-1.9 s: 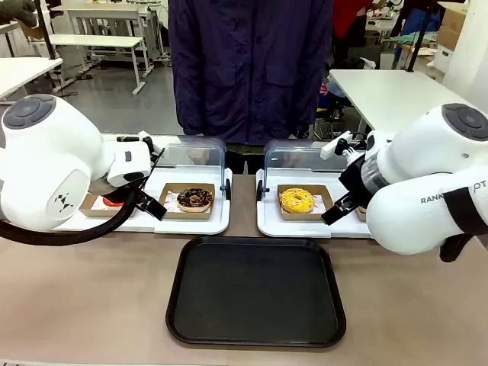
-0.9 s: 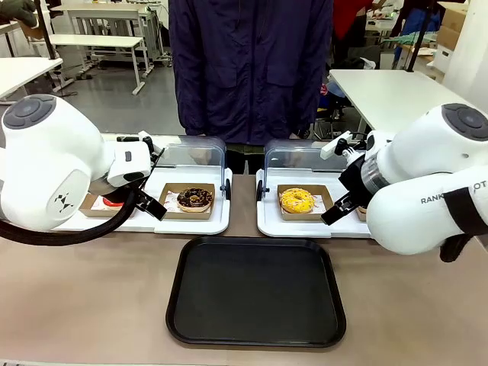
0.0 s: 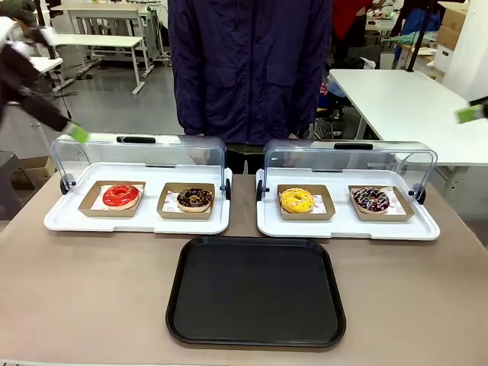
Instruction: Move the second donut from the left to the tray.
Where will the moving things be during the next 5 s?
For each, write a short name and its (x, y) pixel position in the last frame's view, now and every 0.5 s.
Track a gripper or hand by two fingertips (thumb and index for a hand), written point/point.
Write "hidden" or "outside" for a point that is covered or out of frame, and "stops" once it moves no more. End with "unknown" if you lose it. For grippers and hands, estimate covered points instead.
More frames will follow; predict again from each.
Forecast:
robot's left gripper: (78, 139)/(72, 129) (15, 153)/(25, 137) outside/(10, 138) stops
robot's right gripper: outside/(478, 116) outside outside stops

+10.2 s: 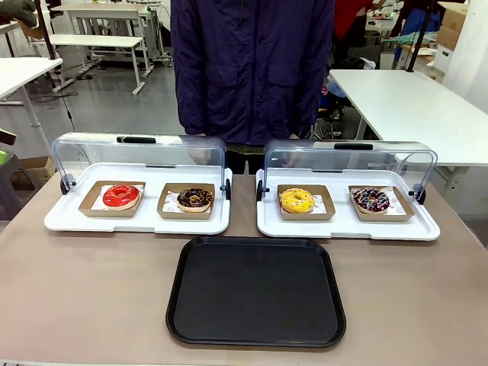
hand on the left: (208, 158)/(203, 164) (205, 143)/(203, 153) (196, 107)/(202, 125) (192, 112)/(195, 136) (189, 117)/(191, 143) stops
hand on the right: (288, 159)/(291, 166) (288, 159)/(291, 166) (287, 159)/(291, 166) (285, 159)/(288, 166) (276, 158)/(280, 166) (267, 156)/(270, 164) (272, 155)/(275, 163) (290, 158)/(293, 166) (301, 159)/(304, 166) (298, 159)/(301, 166) (296, 159)/(299, 166)
robot's left gripper: (1, 158)/(12, 139) (1, 158)/(12, 139) (1, 158)/(12, 139) (1, 158)/(12, 139) (1, 158)/(12, 139) (1, 158)/(12, 139) (1, 158)/(12, 139) (50, 155)/(65, 132) (126, 193)/(143, 168) (156, 215)/(168, 190) (158, 215)/(169, 190)

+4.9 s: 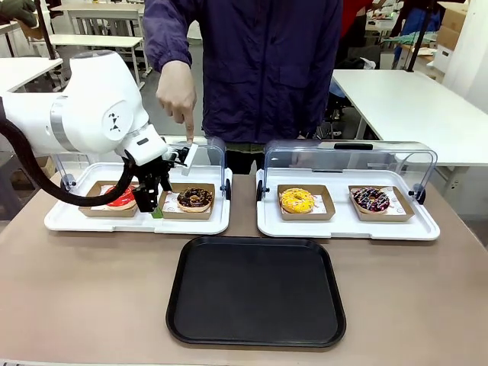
chocolate sprinkle donut in paper box: (188, 201) (188, 201) (188, 201) (188, 201) (188, 201) (189, 200) (188, 197) (188, 195) (185, 187) (182, 192) (204, 213)
hand on the left: (190, 116)/(190, 143) (190, 116)/(190, 143) (189, 116)/(190, 143) (189, 116)/(190, 143) (189, 116)/(190, 143) (189, 116)/(190, 143) (195, 121)/(194, 145) (217, 144)/(211, 155) (214, 153)/(209, 161) stops
robot's left gripper: (158, 215)/(169, 190) (159, 216)/(168, 191) (162, 219)/(170, 194) (163, 220)/(170, 195) (168, 213)/(170, 206) (166, 217)/(169, 208) (166, 214)/(167, 214) (167, 214)/(168, 213) (165, 203)/(165, 203) (159, 210)/(159, 210) (179, 234)/(179, 233)

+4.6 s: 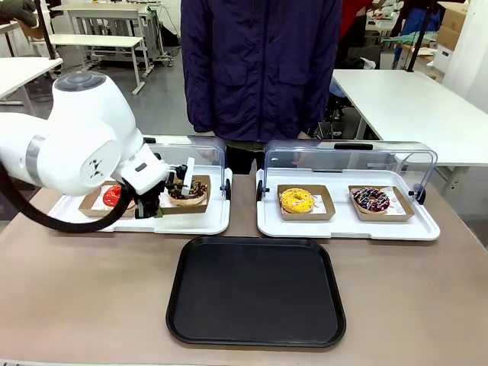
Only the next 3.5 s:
chocolate sprinkle donut in paper box: (181, 194) (210, 217) (235, 240) (245, 255) (255, 271) stops
robot's left gripper: (159, 216)/(160, 215) (188, 237)/(188, 236) (215, 274)/(215, 274) (227, 301)/(227, 300) (231, 313)/(233, 293) (233, 308)/(236, 281) (224, 286)/(226, 248) (221, 286)/(223, 247)

